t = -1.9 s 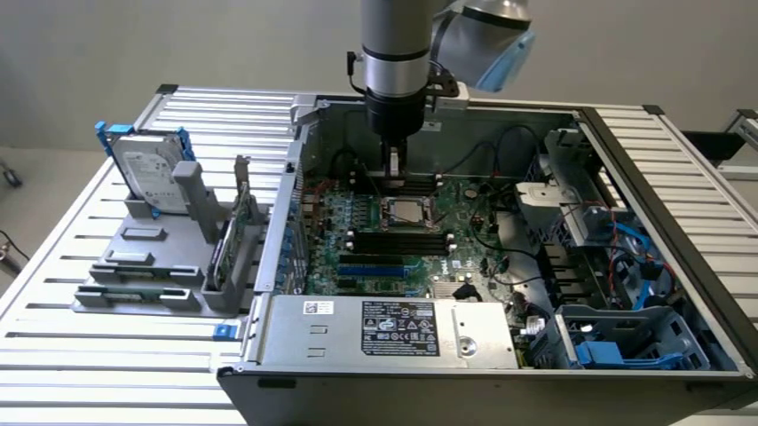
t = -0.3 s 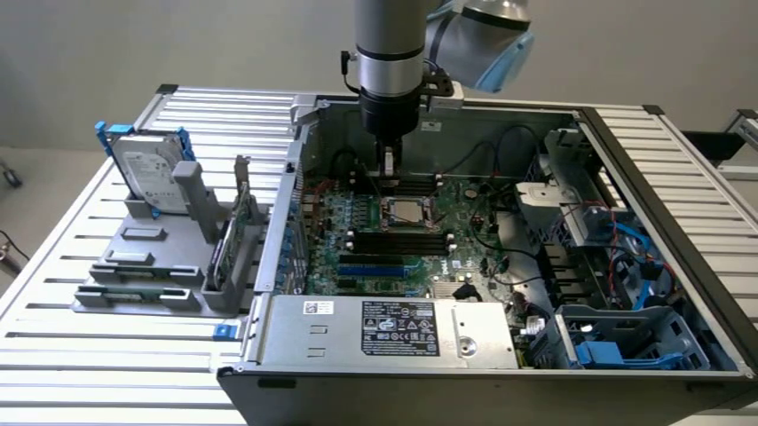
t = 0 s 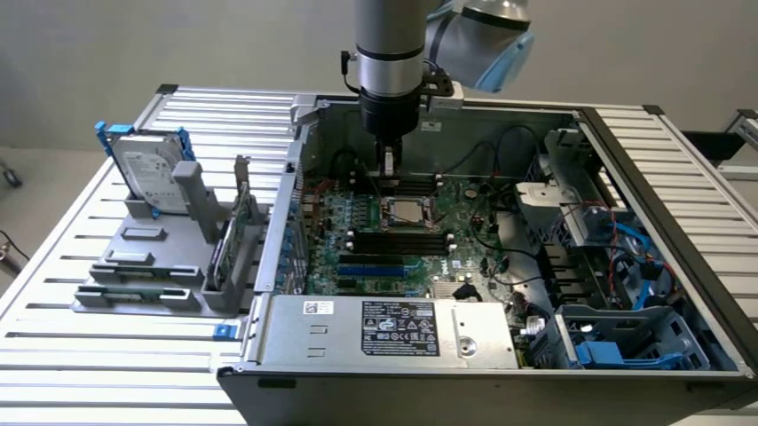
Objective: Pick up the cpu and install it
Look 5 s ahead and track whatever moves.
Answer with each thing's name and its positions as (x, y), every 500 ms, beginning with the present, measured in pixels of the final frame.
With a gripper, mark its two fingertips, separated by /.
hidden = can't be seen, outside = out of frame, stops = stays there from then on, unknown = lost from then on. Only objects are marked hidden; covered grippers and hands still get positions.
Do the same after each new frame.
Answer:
gripper: (389, 193)/(389, 193) (399, 193)/(399, 192) (415, 190)/(415, 190) (431, 186)/(431, 185) (447, 180)/(447, 180) (463, 180)/(463, 179) (474, 181)/(474, 181) (473, 186)/(473, 186) (472, 190)/(472, 190) (467, 191)/(467, 190) (456, 190)/(456, 190)

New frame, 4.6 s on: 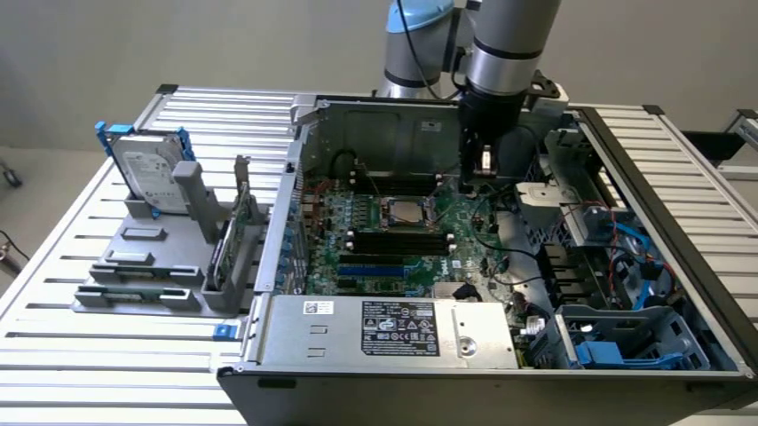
metal CPU socket lever: (439, 214) (434, 209) (429, 204) (423, 203) (411, 217) stops
gripper: (465, 191)/(465, 190) (454, 190)/(454, 190) (443, 190)/(443, 189) (433, 189)/(433, 189) (423, 189)/(423, 189) (415, 189)/(415, 189) (406, 189)/(406, 189) (398, 189)/(398, 189) (385, 189)/(385, 189) (371, 189)/(371, 188) (360, 188)/(361, 188)

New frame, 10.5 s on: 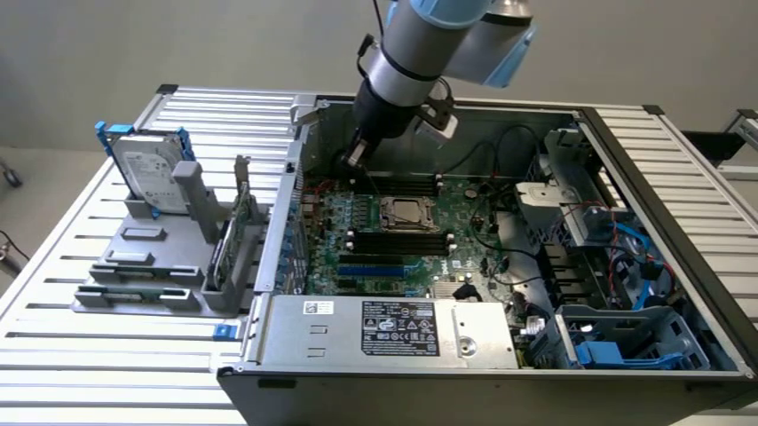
metal CPU socket lever: (373, 183) (373, 183) (373, 183) (373, 183) (375, 183) (378, 182) (384, 183) (391, 184) stops
gripper: (351, 173)/(351, 173) (353, 172)/(353, 172) (355, 172)/(355, 172) (356, 171)/(357, 171) (359, 171)/(359, 170) (364, 171)/(364, 170) (371, 170)/(371, 170) (378, 170)/(378, 170) (380, 173)/(381, 173) (383, 176)/(383, 176) (386, 179)/(386, 179)

